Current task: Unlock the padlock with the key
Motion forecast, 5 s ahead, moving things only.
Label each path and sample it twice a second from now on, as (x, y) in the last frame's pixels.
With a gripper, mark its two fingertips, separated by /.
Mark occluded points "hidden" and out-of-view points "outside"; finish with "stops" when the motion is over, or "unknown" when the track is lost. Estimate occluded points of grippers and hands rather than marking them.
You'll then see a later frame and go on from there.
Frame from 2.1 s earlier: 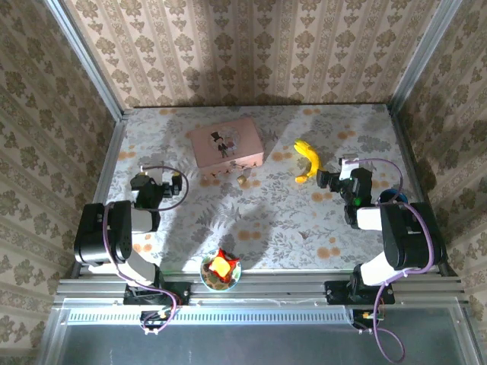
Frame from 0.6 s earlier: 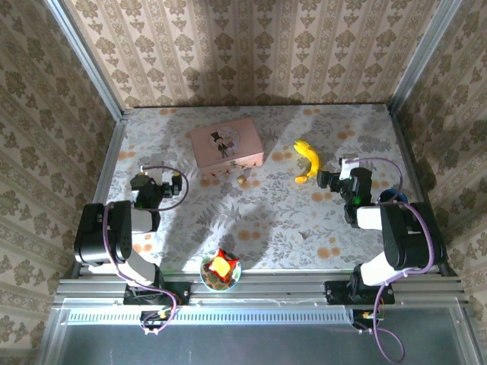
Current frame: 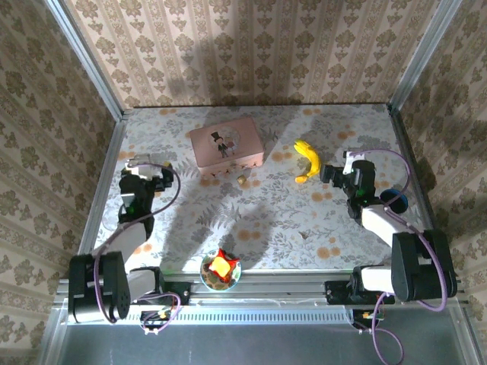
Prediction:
robot's left gripper: (137, 165)/(165, 163) (162, 163)/(190, 164) (174, 162)/(202, 164) stops
robot's right gripper: (326, 165)/(353, 165) (329, 175)/(357, 177) (313, 196)/(338, 197) (304, 222)/(324, 221) (302, 231)/(315, 230) (300, 234)/(313, 233) (302, 234)/(314, 234) stops

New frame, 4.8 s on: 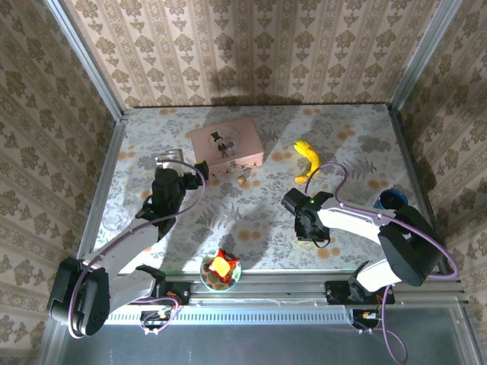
small silver key on a ring: hidden hidden hidden hidden (265, 167) (259, 167) (257, 168) stops
robot's left gripper: (173, 163)/(201, 160) (173, 163)/(200, 160) (173, 164)/(200, 160) (171, 162)/(196, 156) (204, 158)/(226, 166) (243, 167)/(254, 183) (250, 163)/(257, 176) (252, 164)/(257, 173) (253, 166)/(259, 181) stops
robot's right gripper: (306, 237)/(315, 237) (306, 236)/(311, 237) (307, 233)/(308, 233) (293, 211)/(294, 211) (275, 177)/(275, 177) (263, 164)/(264, 164) (262, 164)/(262, 165) stops

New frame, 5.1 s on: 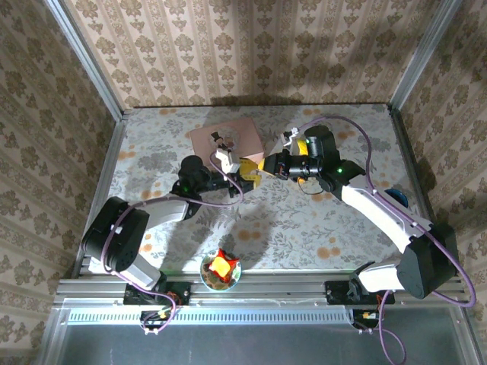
small silver key on a ring: (255, 170) (256, 170) (252, 175) (242, 189) (241, 195) (243, 198) stops
robot's left gripper: (258, 167)/(261, 177) (261, 172)/(261, 173) (253, 176)/(253, 177) (240, 191)/(240, 191) (239, 197)/(239, 198) (239, 201)/(239, 202) (241, 202)/(241, 203) stops
robot's right gripper: (259, 167)/(260, 167) (260, 165)/(260, 165) (265, 167)/(269, 168) (269, 171)/(275, 167) (265, 180)/(272, 173) (259, 188)/(264, 182) (246, 201)/(248, 196) (243, 202)/(244, 198) (246, 197)/(248, 192) (244, 200)/(247, 194) (244, 199)/(245, 199)

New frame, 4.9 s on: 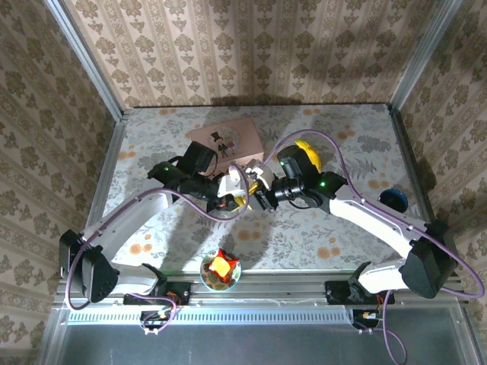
small silver key on a ring: (244, 199) (247, 194) (251, 181) (255, 166) (258, 155) (255, 156) (251, 158) (251, 159) (250, 159) (250, 160) (256, 170)
robot's left gripper: (242, 205)/(242, 205) (234, 188)/(238, 212) (203, 158)/(223, 179) (214, 149)/(231, 160) (239, 155)/(248, 163) (247, 150)/(252, 156) (248, 155)/(251, 159) (250, 156)/(251, 157) (250, 155)/(251, 156) (250, 158)/(250, 158) (254, 167)/(254, 168)
robot's right gripper: (244, 201)/(245, 197) (250, 194)/(250, 194) (261, 180)/(262, 180) (266, 158)/(267, 158) (263, 154)/(263, 154) (257, 158)/(257, 158) (255, 157)/(255, 157) (255, 157)/(255, 157) (254, 157)/(254, 157) (253, 160)/(255, 158) (264, 169)/(267, 164)

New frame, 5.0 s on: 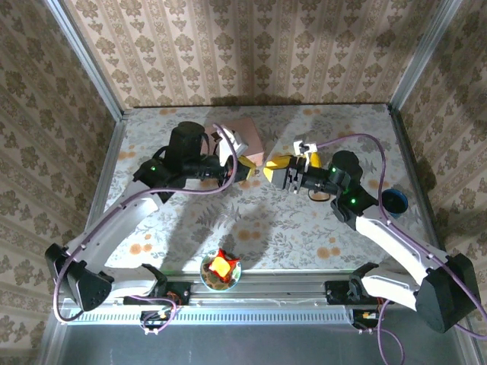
small silver key on a ring: (256, 170) (256, 173) (255, 173) (253, 172) (253, 170) (255, 169) (267, 172) (277, 181) (281, 186) stops
robot's left gripper: (254, 168)/(254, 168) (256, 173)/(256, 173) (255, 173)/(255, 173) (253, 171)/(253, 171) (251, 169)/(251, 170) (231, 144)/(245, 159) (221, 147)/(246, 155) (216, 181)/(240, 178) (230, 177)/(249, 172) (230, 177)/(247, 173) (230, 177)/(242, 175)
robot's right gripper: (264, 170)/(267, 164) (260, 177)/(262, 171) (255, 179)/(256, 173) (255, 178)/(255, 176) (255, 176)/(255, 176) (258, 176)/(259, 175) (270, 174)/(270, 174) (282, 187)/(282, 187) (285, 189)/(285, 189) stops

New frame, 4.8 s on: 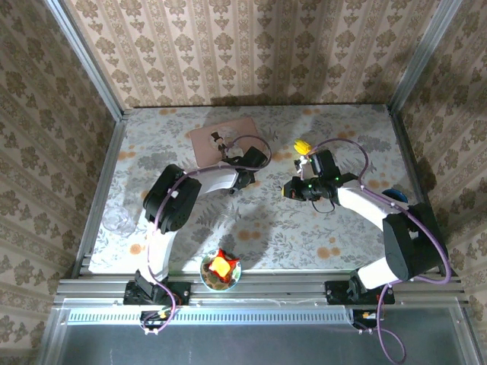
small silver key on a ring: (281, 189) (280, 187) (279, 186) (278, 185) (277, 185) (276, 185) (277, 192) (278, 201) (279, 208) (275, 208) (272, 206)
pink suitcase-style box: (227, 147) (227, 147) (227, 147) (227, 147) (227, 147) (227, 147) (229, 149) (232, 153) stops
robot's left gripper: (230, 177)/(243, 175) (230, 177)/(242, 175) (232, 178)/(243, 176) (232, 180)/(243, 178) (233, 179)/(242, 177) (234, 178)/(241, 177) (234, 178)/(241, 178) (245, 185)/(251, 185) (249, 189)/(255, 187) stops
robot's right gripper: (284, 192)/(284, 193) (282, 192)/(283, 192) (282, 191)/(282, 191) (282, 190)/(282, 190) (281, 189)/(282, 189) (279, 190)/(280, 190) (281, 195)/(281, 195) (285, 209)/(286, 209) (281, 211)/(281, 211) (277, 211)/(278, 211) (274, 209)/(274, 209)

